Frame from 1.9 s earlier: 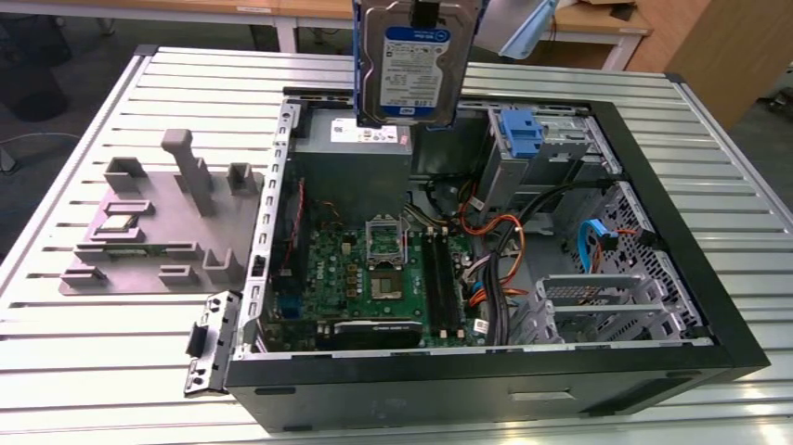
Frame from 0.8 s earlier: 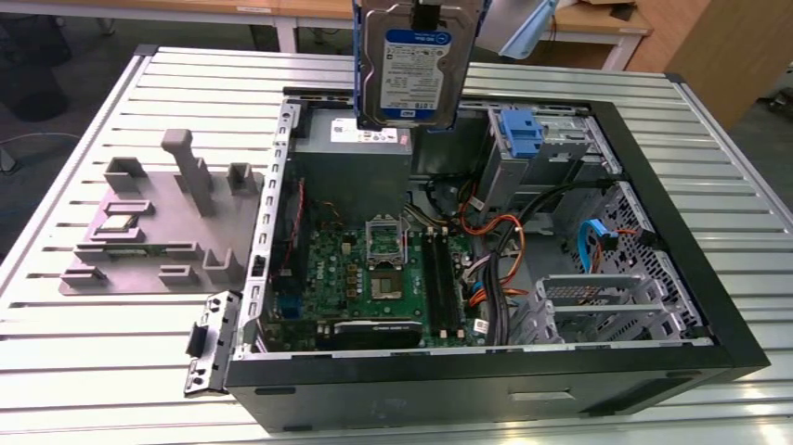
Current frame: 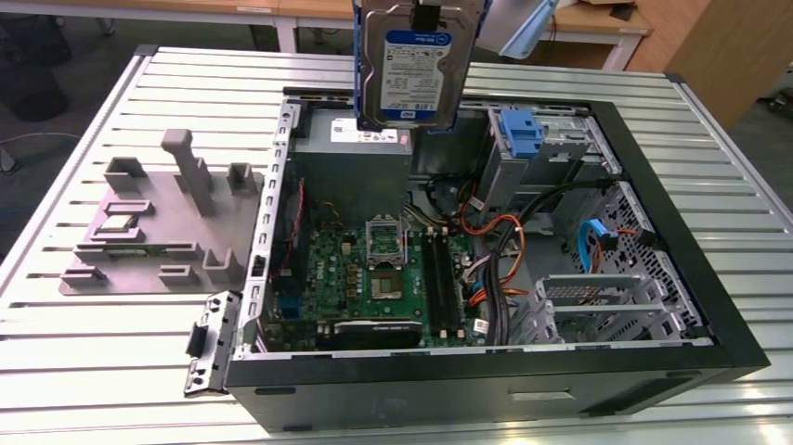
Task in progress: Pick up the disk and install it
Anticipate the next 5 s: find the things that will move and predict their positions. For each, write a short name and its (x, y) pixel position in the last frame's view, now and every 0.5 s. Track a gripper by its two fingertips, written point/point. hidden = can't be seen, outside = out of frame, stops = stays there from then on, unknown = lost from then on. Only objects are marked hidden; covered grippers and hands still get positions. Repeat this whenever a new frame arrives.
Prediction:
gripper: (418, 12)/(421, 28) (419, 13)/(421, 29) (419, 13)/(421, 29) (419, 14)/(421, 30) (419, 16)/(421, 32) (420, 19)/(422, 36) (420, 22)/(422, 39) (421, 25)/(423, 42) stops

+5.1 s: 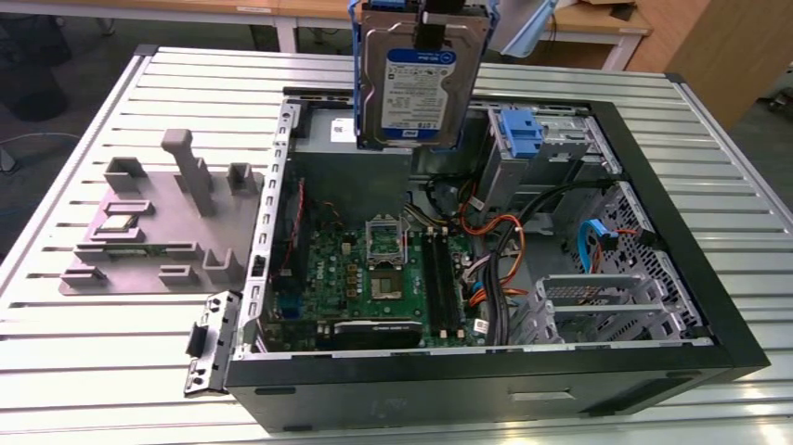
hard drive in blue caddy: (418, 75) (419, 78) (419, 80) (420, 82) (420, 83) (422, 83) (426, 83) (429, 83) (432, 83) stops
gripper: (421, 30)/(424, 47) (422, 33)/(425, 51) (423, 36)/(425, 54) (423, 37)/(425, 55) (423, 37)/(426, 56) (423, 37)/(426, 56) (424, 38)/(427, 56) (430, 38)/(433, 56) (437, 38)/(440, 56) stops

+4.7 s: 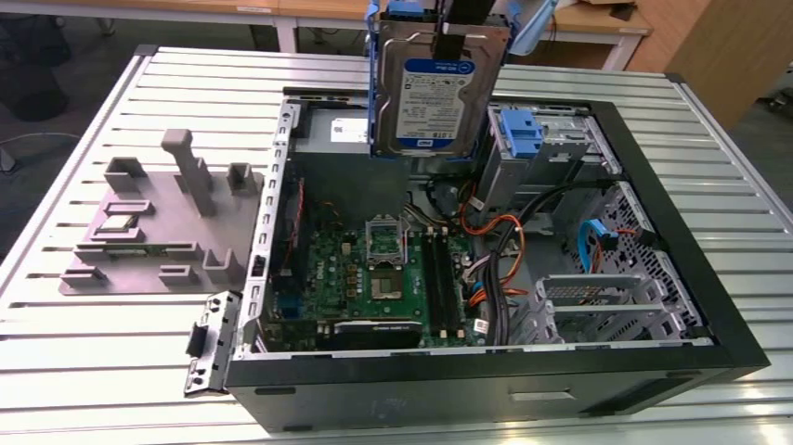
hard drive in blue caddy: (435, 84) (436, 84) (438, 85) (439, 88) (441, 93) (445, 102) (449, 111) (453, 121) (457, 129) (461, 138) (465, 148)
gripper: (439, 38)/(442, 57) (441, 39)/(444, 57) (442, 40)/(445, 58) (444, 43)/(447, 62) (446, 49)/(450, 68) (449, 57)/(453, 77) (453, 66)/(457, 88) (457, 76)/(461, 98) (460, 85)/(465, 108) (464, 94)/(469, 118) (468, 103)/(474, 128)

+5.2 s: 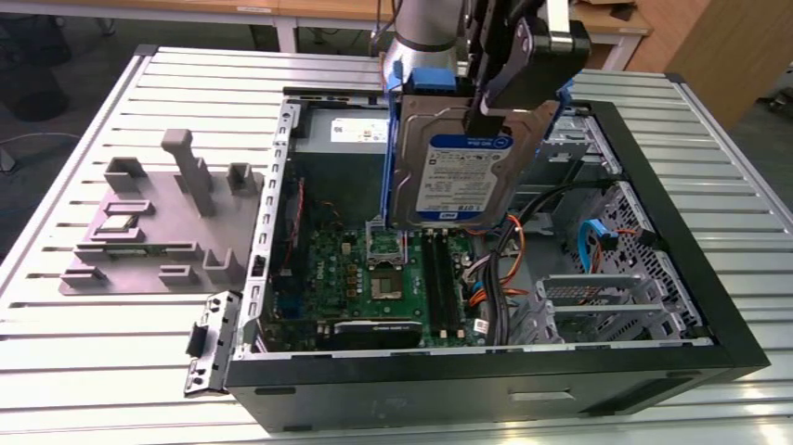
hard drive in blue caddy: (467, 152) (471, 159) (475, 167) (480, 176) (485, 181) (490, 187) (495, 193) (500, 199) (521, 201) (546, 202) (572, 203)
gripper: (470, 106)/(475, 132) (475, 114)/(481, 140) (479, 123)/(485, 150) (483, 133)/(490, 161) (487, 143)/(494, 173) (492, 153)/(499, 183) (493, 155)/(500, 186) (502, 155)/(510, 186) (533, 156)/(542, 186) (563, 156)/(575, 186) (596, 157)/(608, 187)

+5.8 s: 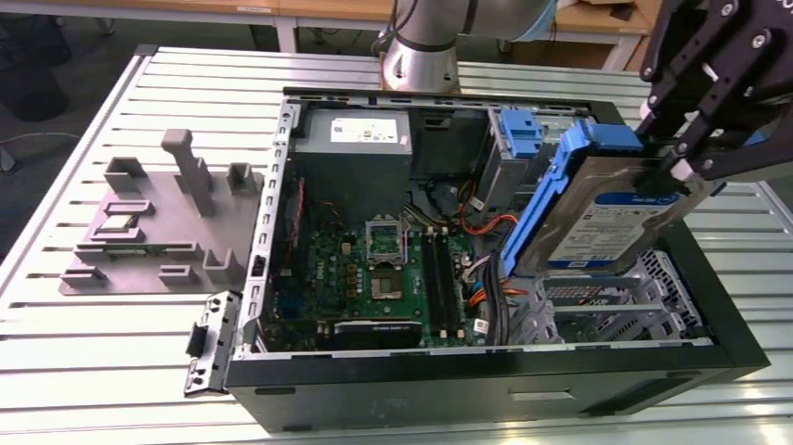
hard drive in blue caddy: (612, 204) (624, 206) (637, 208) (647, 211) (650, 218) (653, 224) (656, 228) (657, 228) stops
gripper: (632, 158)/(647, 188) (655, 159)/(670, 188) (668, 163)/(684, 193) (671, 170)/(686, 199) (674, 179)/(690, 209) (677, 185)/(693, 216) (678, 186)/(694, 217) (679, 187)/(694, 218) (684, 188)/(700, 218) stops

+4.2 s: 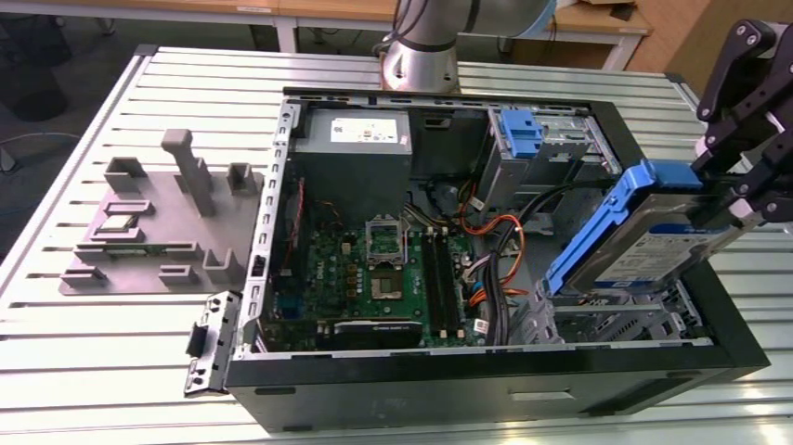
hard drive in blue caddy: (659, 229) (661, 230) (660, 234) (659, 235) (659, 236) (657, 238) (654, 242) (650, 245) (647, 249) (643, 252) (637, 259)
gripper: (683, 189)/(699, 219) (685, 191)/(701, 221) (682, 195)/(697, 225) (681, 196)/(696, 226) (678, 198)/(694, 228) (678, 199)/(693, 229) (674, 203)/(689, 232) (672, 205)/(687, 235) (669, 209)/(683, 238) (662, 217)/(675, 245) (655, 224)/(668, 252)

